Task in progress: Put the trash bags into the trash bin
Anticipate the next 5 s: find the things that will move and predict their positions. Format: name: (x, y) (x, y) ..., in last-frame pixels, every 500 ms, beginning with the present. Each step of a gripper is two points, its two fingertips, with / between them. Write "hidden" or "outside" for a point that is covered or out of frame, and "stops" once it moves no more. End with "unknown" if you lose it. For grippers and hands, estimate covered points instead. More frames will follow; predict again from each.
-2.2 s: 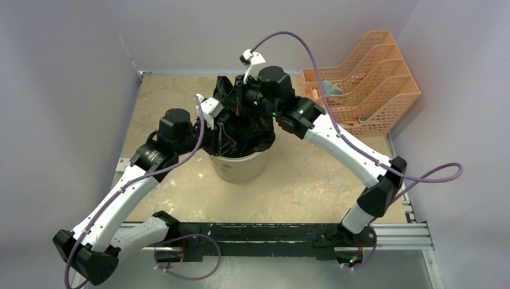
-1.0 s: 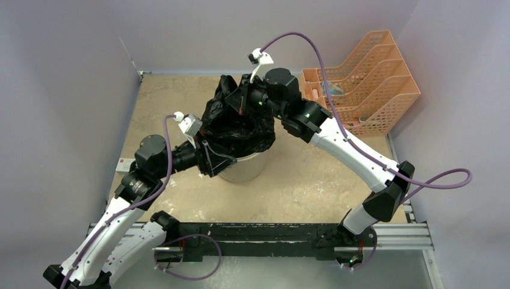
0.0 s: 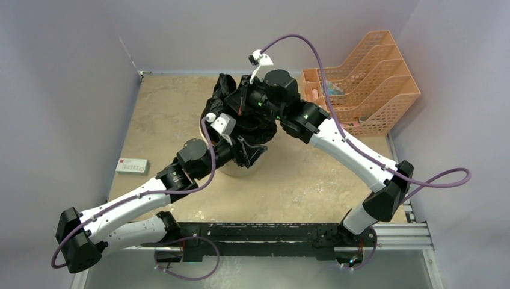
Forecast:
black trash bag: (240, 116) (238, 116) (237, 116) (236, 117) (233, 123) (235, 127) (242, 128) (250, 130) (261, 136) (265, 140) (267, 134)
beige round trash bin: (234, 137) (236, 137) (237, 137) (238, 137) (237, 135) (239, 136) (246, 139) (252, 142) (264, 145) (269, 146) (270, 146)
robot's left gripper: (255, 137)/(266, 146) (237, 125)/(250, 129) (215, 124)/(226, 127) (227, 134)/(240, 141) (210, 139)/(226, 147) (198, 128)/(218, 134) (195, 109)/(209, 110) (216, 119)/(222, 122) (232, 134)/(237, 137) (225, 131)/(232, 134) (225, 130)/(231, 136)
robot's right gripper: (225, 99)/(225, 99) (225, 99)/(225, 99) (226, 96)/(226, 96) (230, 115)/(230, 115) (231, 131)/(231, 131) (236, 137)/(236, 137) (241, 134)/(241, 134) (254, 124)/(254, 124) (240, 125)/(240, 125) (253, 145)/(253, 145) (262, 115)/(262, 115)

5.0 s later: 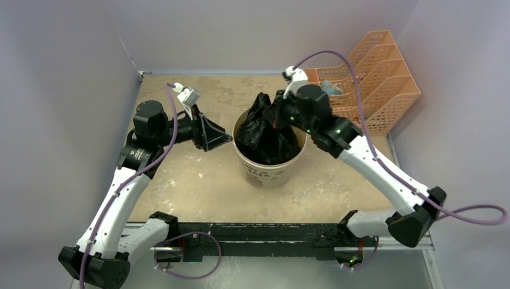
robot's left gripper: (226, 130)/(232, 136) (235, 122)/(239, 131) (266, 124)/(267, 136) (267, 130)/(268, 137) (263, 139)/(263, 140) (259, 151)/(259, 152) (259, 140)/(260, 155) (267, 136)/(267, 138) (263, 143)/(263, 144) stops
robot's right gripper: (264, 112)/(264, 112) (264, 112)/(264, 112) (265, 121)/(265, 121) (264, 122)/(264, 122) (266, 122)/(268, 121) (260, 122)/(265, 121) (262, 123)/(262, 123) (262, 125)/(262, 124) (269, 130)/(273, 128) (274, 152)/(282, 136) (262, 154)/(265, 142)

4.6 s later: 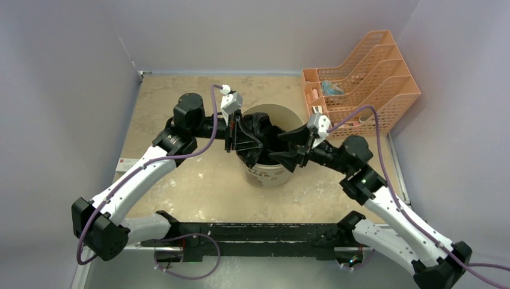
robot's left gripper: (263, 143)/(263, 144) (263, 143)/(263, 144) (260, 141)/(260, 142) (235, 123)/(236, 124) (229, 133)/(230, 133) (235, 130)/(235, 130) (236, 127)/(236, 128) (236, 130)/(236, 130) (224, 135)/(225, 135) (222, 153)/(223, 153) (226, 156)/(228, 157)
robot's right gripper: (270, 153)/(277, 136) (262, 150)/(264, 143) (274, 132)/(274, 132) (310, 115)/(310, 115) (321, 129)/(321, 129) (309, 127)/(322, 128) (298, 116)/(316, 111) (301, 110)/(313, 106) (327, 104)/(327, 104) (319, 124)/(319, 124) (312, 130)/(312, 130)

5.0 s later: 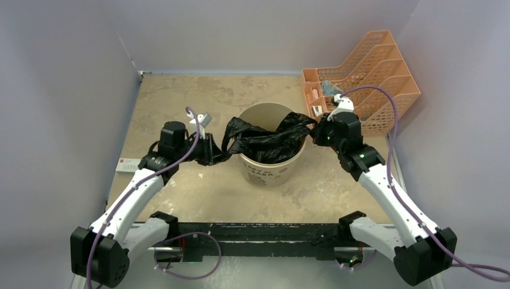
robot's left gripper: (225, 156)/(228, 156) (209, 134)/(222, 139) (224, 130)/(225, 130) (220, 125)/(221, 125) (213, 126)/(224, 133) (215, 133)/(227, 137) (225, 141)/(231, 144) (221, 135)/(222, 135) stops
robot's right gripper: (313, 130)/(313, 130) (314, 125)/(314, 125) (319, 122)/(319, 122) (327, 122)/(327, 122) (322, 124)/(322, 124) (320, 125)/(320, 125) (317, 125)/(317, 125) (324, 121)/(324, 121) (322, 135)/(322, 135) (335, 107)/(350, 111) (318, 110)/(335, 110)

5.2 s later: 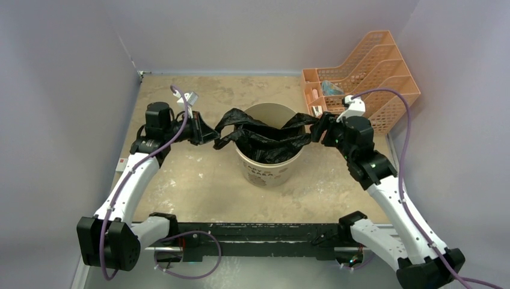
robot's left gripper: (220, 134)/(220, 134) (220, 135)/(221, 136) (221, 136)/(221, 136) (220, 135)/(221, 136) (218, 135)/(221, 135) (206, 132)/(217, 135) (213, 157)/(218, 152) (217, 151)/(220, 141) (223, 149)/(224, 137) (225, 149)/(222, 137) (227, 146)/(227, 139)
robot's right gripper: (312, 126)/(329, 127) (326, 115)/(346, 115) (286, 121)/(297, 112) (258, 132)/(268, 118) (257, 126)/(264, 117) (260, 110)/(260, 110) (255, 123)/(264, 113) (259, 119)/(262, 116) (258, 118)/(258, 118) stops

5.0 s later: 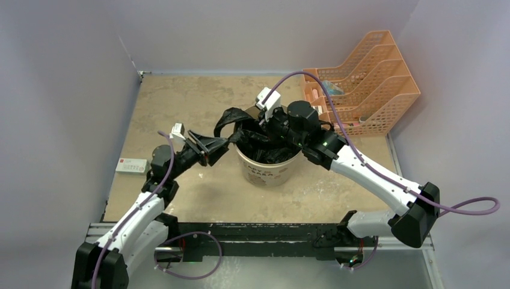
robot's left gripper: (227, 146)/(227, 139) (227, 142)/(228, 142) (224, 152)/(227, 151) (207, 141)/(221, 140) (198, 131)/(216, 134) (212, 109)/(228, 119) (234, 103)/(247, 117) (237, 118)/(241, 122) (237, 124)/(238, 125) (232, 121)/(233, 122) (224, 107)/(237, 115)
robot's right gripper: (255, 120)/(255, 120) (260, 103)/(260, 103) (253, 96)/(253, 96) (254, 86)/(268, 77) (281, 97)/(297, 89) (299, 102)/(317, 96) (300, 114)/(311, 104) (295, 125)/(302, 111) (292, 126)/(298, 113) (289, 116)/(289, 116) (295, 109)/(295, 109)

